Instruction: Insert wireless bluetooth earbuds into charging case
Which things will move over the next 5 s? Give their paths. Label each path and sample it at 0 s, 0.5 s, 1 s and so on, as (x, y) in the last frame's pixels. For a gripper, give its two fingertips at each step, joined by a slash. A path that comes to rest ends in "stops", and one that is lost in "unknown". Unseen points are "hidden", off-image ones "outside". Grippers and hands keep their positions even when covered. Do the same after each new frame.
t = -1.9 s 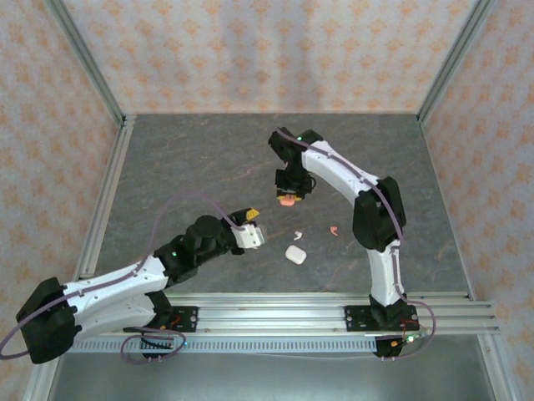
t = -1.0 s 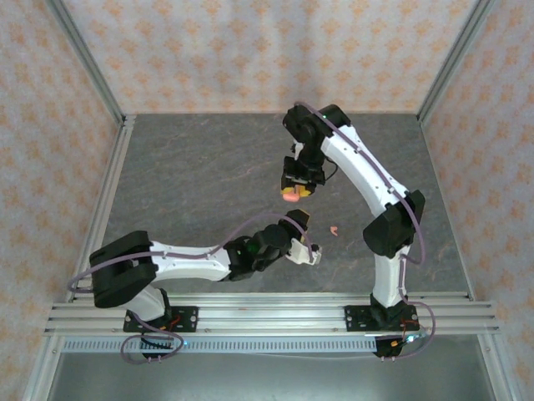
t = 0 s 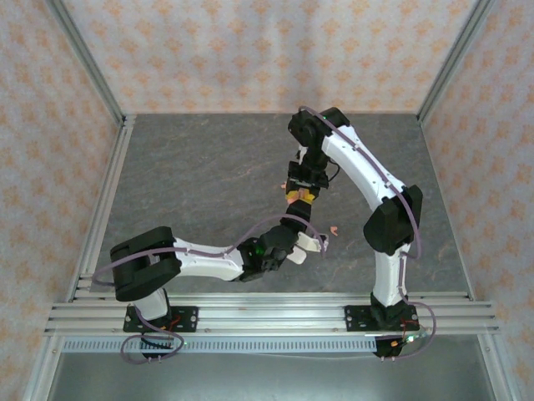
pink charging case: (295, 197) hidden hidden (276, 218) (276, 218) (276, 218) (280, 217) (276, 190) (272, 163) (272, 157) (273, 157)
robot's left gripper: (312, 202)/(309, 211) (309, 200)/(309, 203) (291, 193)/(291, 193) (263, 176)/(263, 176) (227, 171)/(240, 178) (223, 178)/(236, 184) (221, 179)/(234, 185) (239, 170)/(256, 179) (255, 163)/(270, 171) (268, 156)/(278, 162) (276, 156)/(280, 158)
robot's right gripper: (290, 200)/(299, 201) (289, 198)/(298, 198) (284, 184)/(303, 187) (301, 185)/(318, 187) (275, 222)/(295, 216) (266, 221)/(283, 215) (275, 215)/(283, 216) (269, 160)/(274, 165) (269, 153)/(273, 159) (271, 151)/(275, 158) (273, 148)/(278, 156)

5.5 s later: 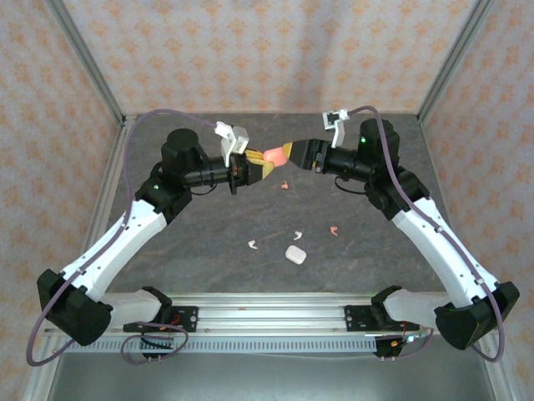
pink charging case: (275, 157) (275, 178) (274, 180) (273, 179) (271, 183) (267, 193) (264, 200) (264, 203) stops
pink earbud: (334, 231) (334, 231) (334, 231) (334, 231) (334, 231) (334, 231) (334, 231) (334, 231) (334, 231) (332, 233) (325, 218)
robot's left gripper: (271, 161)/(273, 164) (272, 184)/(272, 187) (271, 183)/(271, 187) (268, 179)/(268, 182) (269, 187)/(269, 190) (263, 202)/(263, 205) (260, 204)/(261, 208) (261, 211)/(262, 214) stops
robot's right gripper: (283, 155)/(293, 149) (275, 182)/(281, 169) (278, 191)/(284, 175) (275, 181)/(283, 168) (281, 168)/(295, 160) (307, 178)/(329, 174) (319, 219)/(336, 216) (325, 230)/(339, 228) (325, 233)/(335, 231) (328, 232)/(333, 231) (323, 216)/(326, 216)

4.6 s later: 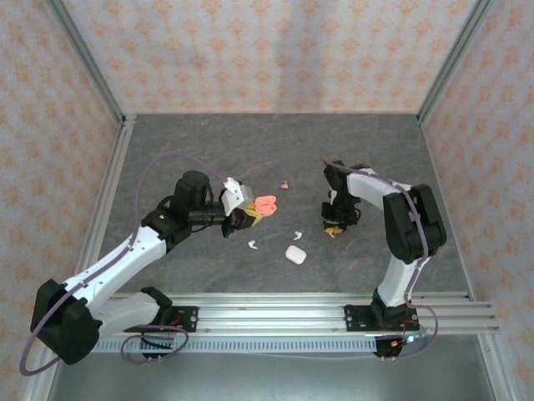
pink charging case: (265, 206) (267, 202) (278, 191) (283, 181) (285, 177) (286, 175) (286, 175) (287, 175) (282, 177) (264, 185) (247, 201)
pink earbud: (331, 233) (324, 214) (317, 193) (299, 180) (287, 175) (284, 175) hidden hidden (279, 179) (261, 189) (245, 205)
robot's left gripper: (261, 211)/(262, 215) (264, 208)/(265, 212) (275, 198)/(276, 201) (283, 187)/(284, 190) (285, 182)/(286, 185) (285, 182)/(287, 185) (286, 181)/(287, 185) (285, 182)/(287, 185) (285, 182)/(287, 185) (260, 193)/(262, 196) (244, 208)/(246, 211)
robot's right gripper: (327, 232)/(331, 232) (322, 210)/(325, 211) (317, 190)/(319, 191) (301, 176)/(303, 177) (287, 170)/(289, 171) (285, 172)/(286, 173) (285, 176)/(287, 177) (282, 179)/(287, 180) (283, 178)/(295, 179) (300, 154)/(315, 153) (275, 171)/(285, 169)

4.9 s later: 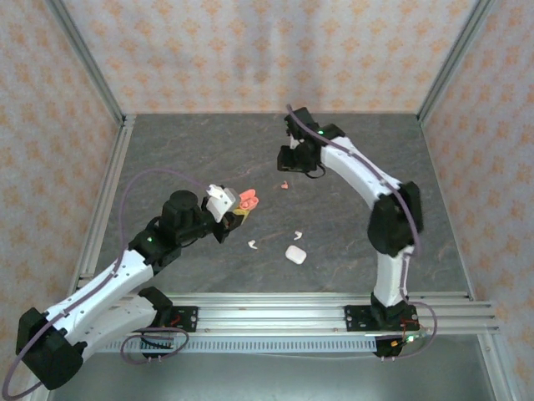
pink charging case: (248, 200) (246, 205) (245, 206) (245, 206) (245, 206) (247, 206) (248, 207) (248, 208) (250, 209) (259, 205) (266, 203)
pink earbud: (245, 204) (243, 208) (243, 209) (243, 209) (243, 209) (244, 210) (245, 211) (246, 211) (247, 212) (255, 208) (262, 205)
pink earbud: (285, 185) (285, 185) (288, 194) (292, 205) (295, 211) (293, 210) (292, 210) (293, 210) hidden hidden (281, 196)
robot's left gripper: (245, 207)/(247, 210) (242, 212)/(245, 215) (242, 212)/(244, 215) (243, 212)/(245, 215) (243, 212)/(245, 215) (244, 214)/(247, 217) (245, 214)/(247, 217) (244, 214)/(247, 217) (247, 215)/(249, 218) (255, 214)/(257, 217) (264, 209)/(265, 212)
robot's right gripper: (280, 170)/(290, 168) (278, 184)/(288, 182) (285, 189)/(290, 188) (289, 207)/(300, 207) (292, 201)/(300, 201) (290, 206)/(298, 207) (288, 209)/(296, 210) (290, 210)/(294, 210) (295, 197)/(298, 197) (291, 188)/(292, 187) (282, 196)/(282, 196)

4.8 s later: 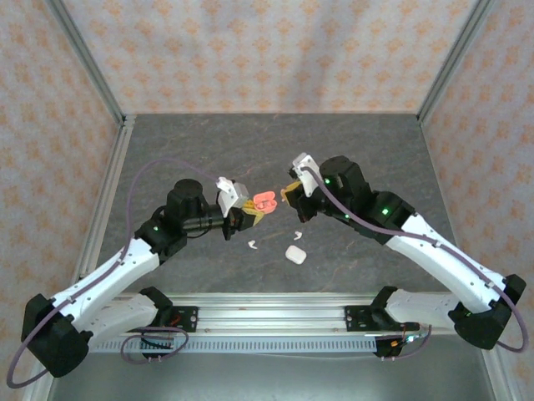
pink earbud: (283, 195) (279, 196) (275, 197) (276, 200) (275, 204) (275, 207) (274, 208) (275, 202) (275, 199) (274, 199) hidden
robot's right gripper: (284, 194)/(285, 193) (281, 196)/(281, 196) (279, 196)/(279, 195) (279, 200)/(279, 200) (278, 205)/(279, 203) (277, 209)/(278, 206) (275, 214)/(277, 206) (274, 221)/(277, 208) (280, 200)/(285, 188) (272, 200)/(281, 191) (271, 199)/(282, 191)

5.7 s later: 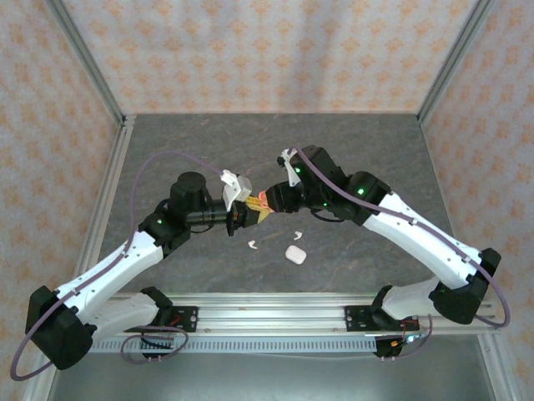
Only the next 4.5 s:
robot's right gripper: (268, 201)/(279, 194) (272, 203)/(278, 198) (275, 203)/(279, 199) (276, 206)/(279, 201) (277, 202)/(288, 190) (272, 207)/(282, 195) (274, 206)/(282, 196) (278, 206)/(280, 202) (280, 210)/(281, 207) (278, 219)/(284, 203)

